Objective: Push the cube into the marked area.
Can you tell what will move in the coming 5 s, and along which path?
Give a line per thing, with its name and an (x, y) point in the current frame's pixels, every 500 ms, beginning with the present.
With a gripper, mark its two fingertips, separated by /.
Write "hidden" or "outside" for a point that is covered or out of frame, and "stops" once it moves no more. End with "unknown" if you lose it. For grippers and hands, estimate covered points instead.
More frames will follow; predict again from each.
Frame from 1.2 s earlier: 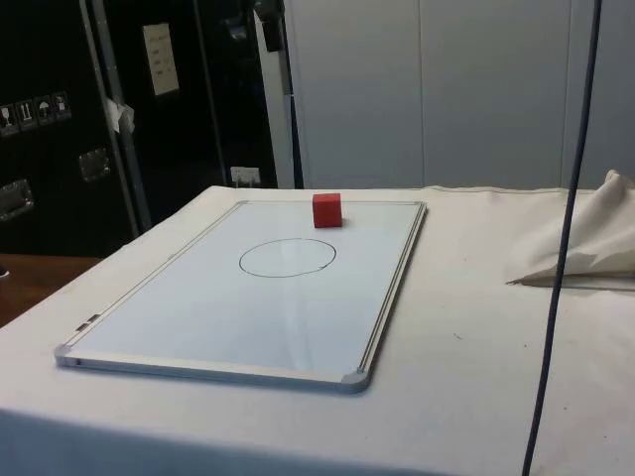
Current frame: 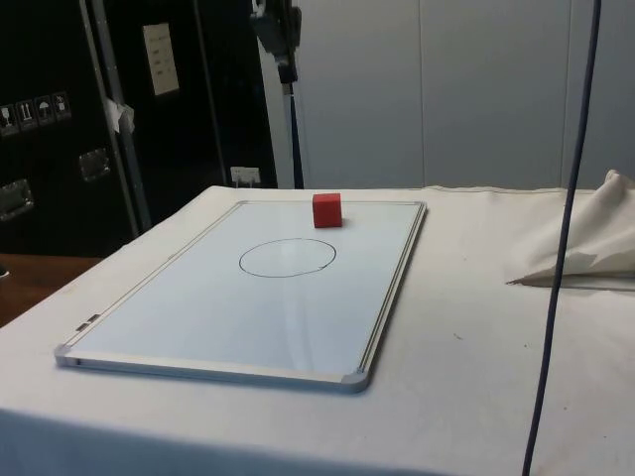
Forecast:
red cube: (327, 210) (327, 210) (327, 210) (327, 210) (327, 210) (325, 213) (321, 216) (316, 220) (311, 226) (306, 234) (297, 243)
robot gripper: (288, 82)/(290, 80) (304, 108)/(306, 106) (316, 133)/(317, 131) (325, 147)/(327, 145) (333, 162)/(335, 160) (333, 177)/(334, 175) (326, 192)/(328, 190) (320, 206)/(322, 204) (317, 213)/(319, 211) (315, 218)/(317, 216) (304, 221)/(306, 219)

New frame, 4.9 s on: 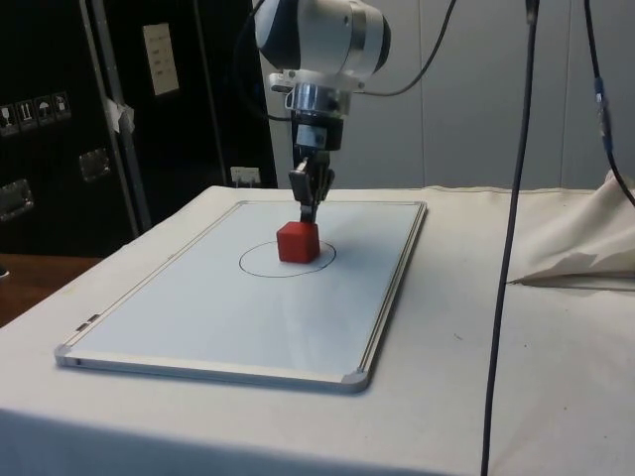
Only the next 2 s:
robot gripper: (307, 223)/(309, 221) (296, 215)/(298, 213) (279, 200)/(281, 198) (265, 192)/(267, 190) (261, 191)/(263, 189)

